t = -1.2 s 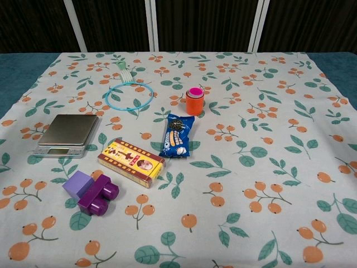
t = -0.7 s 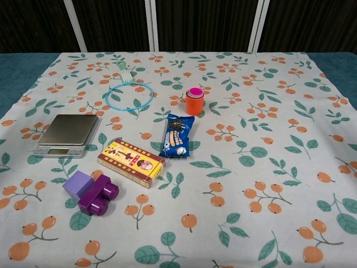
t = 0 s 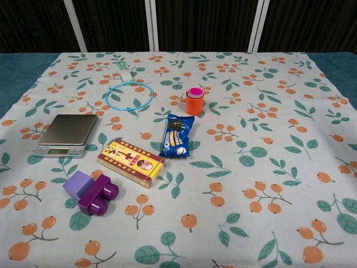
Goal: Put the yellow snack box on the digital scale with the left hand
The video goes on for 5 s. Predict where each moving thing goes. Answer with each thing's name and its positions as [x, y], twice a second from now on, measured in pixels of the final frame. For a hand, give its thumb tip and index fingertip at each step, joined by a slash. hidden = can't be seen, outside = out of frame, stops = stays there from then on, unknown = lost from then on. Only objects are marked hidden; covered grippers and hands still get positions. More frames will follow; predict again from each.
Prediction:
robot hand with orange fingertips: outside outside outside [0, 168]/[36, 149] [0, 170]/[40, 151] [0, 167]/[41, 148] [0, 168]/[41, 149] [0, 167]/[41, 149] [0, 167]/[42, 149] [1, 167]/[40, 134] [4, 161]/[46, 99]

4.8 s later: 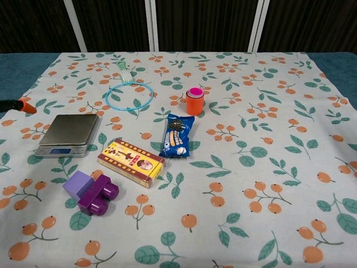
yellow snack box: [132, 162] [132, 162] [132, 162] [132, 162] [132, 162] [132, 162] [128, 145] [84, 112] [68, 123] [62, 125] [64, 124]
robot hand with orange fingertips: [0, 167]/[36, 112] [9, 152]/[61, 80] [59, 149]/[118, 84] [97, 167]/[150, 111] [120, 178]/[166, 131] [124, 176]/[161, 141] [122, 160]/[152, 129] [81, 124]/[104, 95] [67, 134]/[87, 107] [59, 136]/[81, 105] [47, 125]/[78, 73]

